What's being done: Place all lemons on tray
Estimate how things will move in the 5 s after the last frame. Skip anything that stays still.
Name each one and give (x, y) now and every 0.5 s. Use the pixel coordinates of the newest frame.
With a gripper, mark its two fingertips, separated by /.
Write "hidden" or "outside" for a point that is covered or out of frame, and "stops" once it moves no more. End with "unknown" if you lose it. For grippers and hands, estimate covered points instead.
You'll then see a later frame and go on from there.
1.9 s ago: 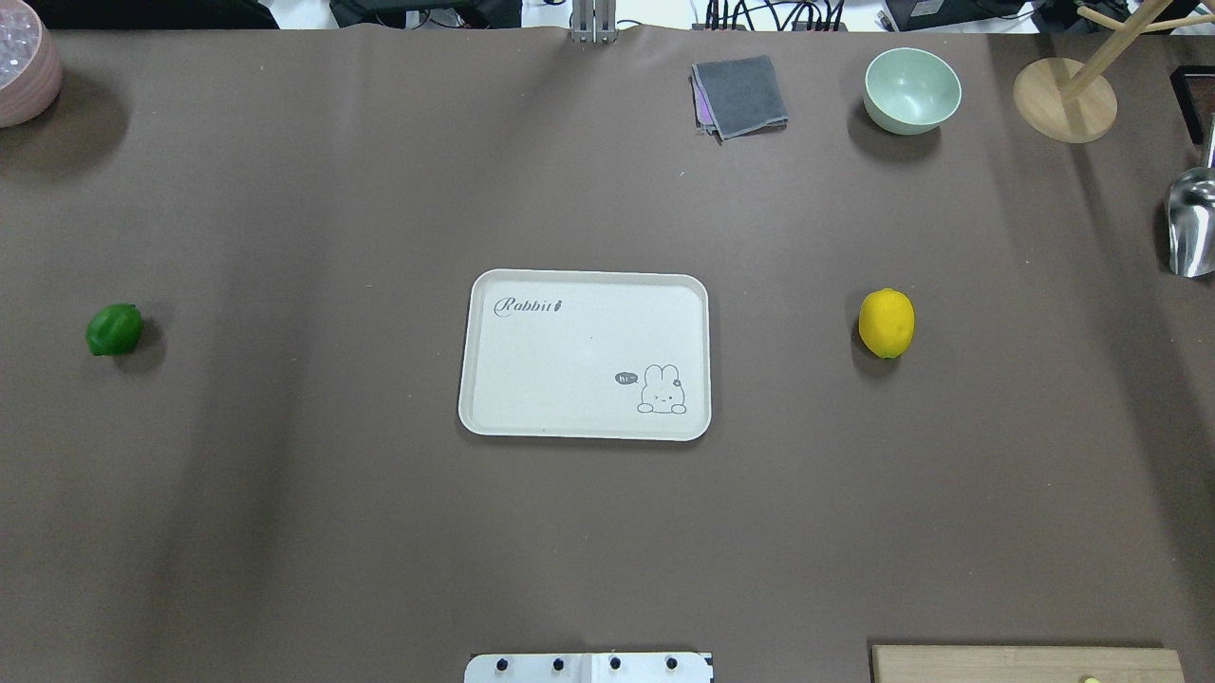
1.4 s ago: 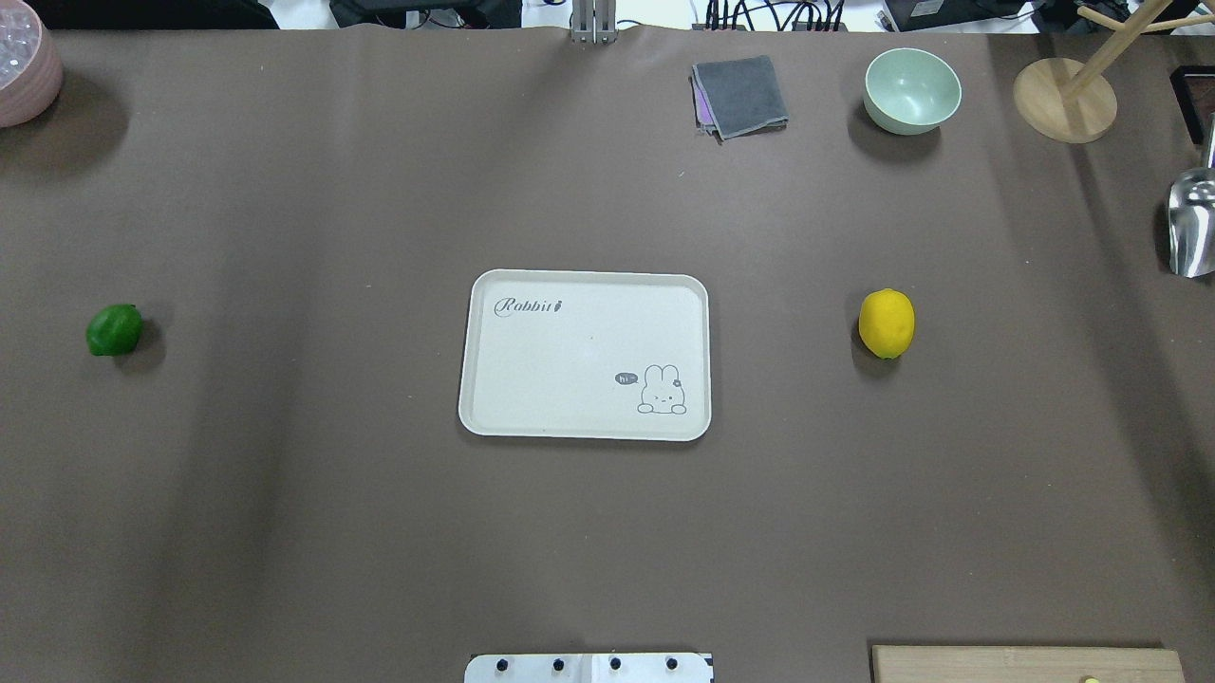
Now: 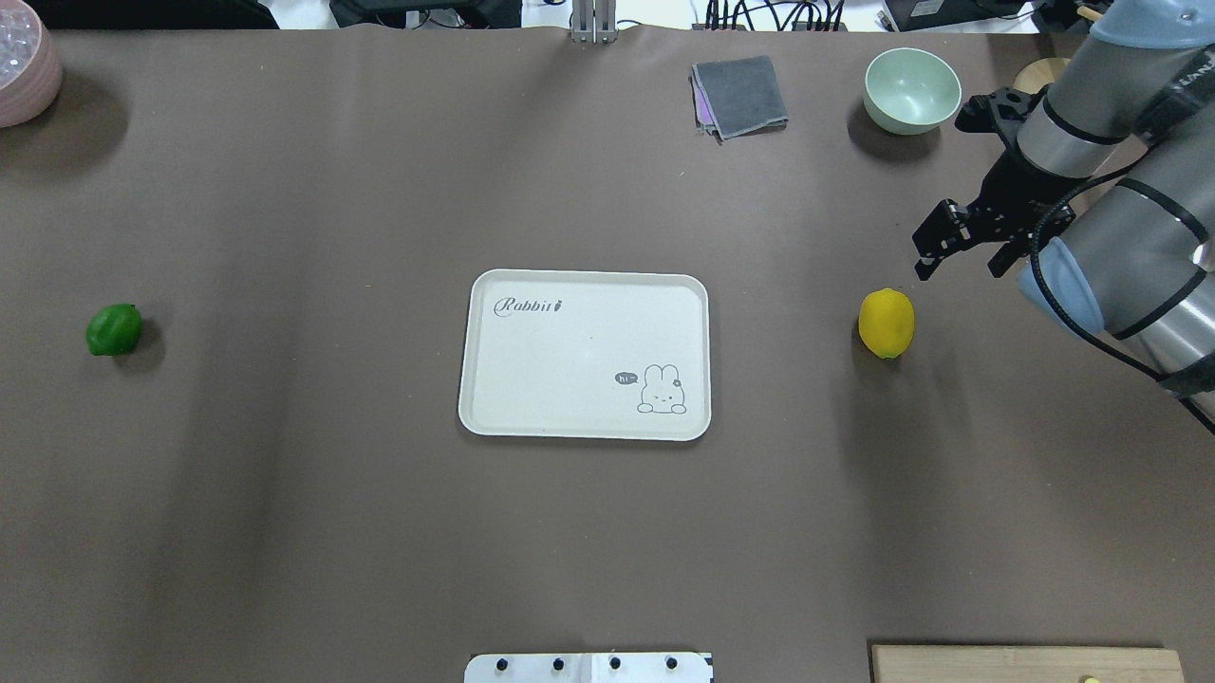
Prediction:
yellow lemon: (887, 323) (887, 323) (887, 323) (888, 323) (883, 313) (808, 280) (736, 303) (689, 338) (679, 355) stops
robot's left gripper: outside outside outside outside outside/(74, 284) (23, 276)/(93, 290) (42, 278)/(110, 291) (59, 287)/(124, 297) (72, 305)/(135, 314) (89, 322)/(150, 331) (90, 334)/(147, 342)
robot's right gripper: (925, 275)/(993, 272) (876, 289)/(939, 284) (860, 320)/(922, 313) (861, 340)/(919, 333) (860, 333)/(903, 328) (786, 291)/(829, 285) (700, 316)/(743, 306) (666, 359)/(709, 347) (661, 373)/(705, 360) (661, 353)/(721, 336) (694, 289)/(756, 278)

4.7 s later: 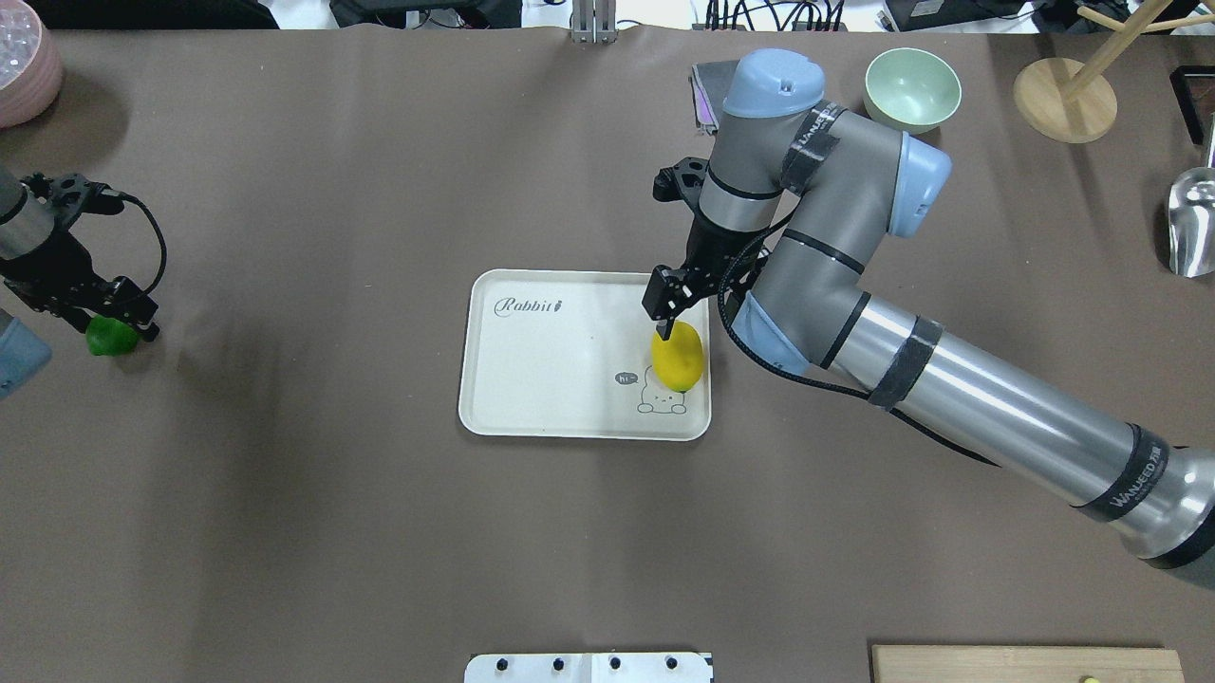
green lemon: (114, 330) (113, 327) (121, 310) (176, 285) (309, 307) (443, 329) (514, 347) (522, 358) (506, 351) stops
robot's left gripper: (90, 325)/(151, 334) (98, 342)/(140, 348) (90, 322)/(124, 324) (165, 298)/(202, 301) (342, 326)/(377, 330) (462, 345)/(496, 346) (517, 360)/(551, 360) (512, 373)/(546, 373) (491, 365)/(525, 364) (447, 327)/(514, 323) (329, 273)/(406, 269)
robot's right gripper: (665, 336)/(726, 321) (732, 272)/(792, 262) (877, 271)/(937, 260) (995, 280)/(1053, 267) (1088, 301)/(1155, 283) (1198, 268)/outside outside outside outside stops

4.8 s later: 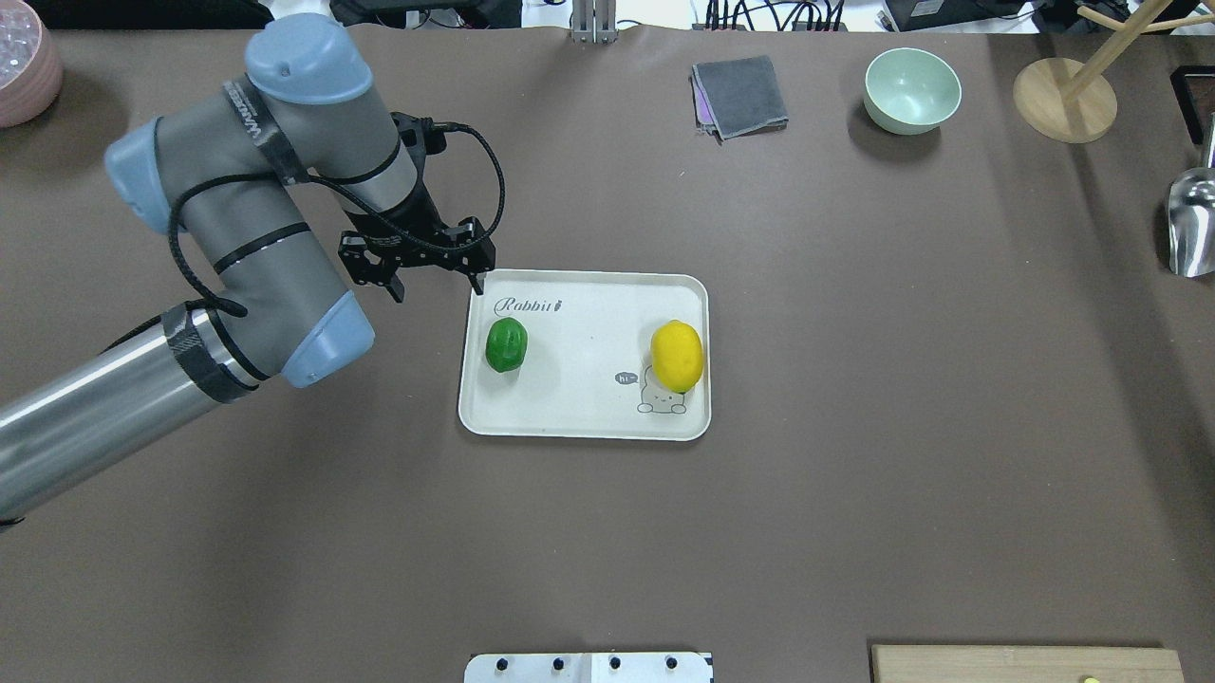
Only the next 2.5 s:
robot's left gripper: (401, 296)/(474, 290) (186, 223)/(270, 227) outside/(41, 213) outside outside outside

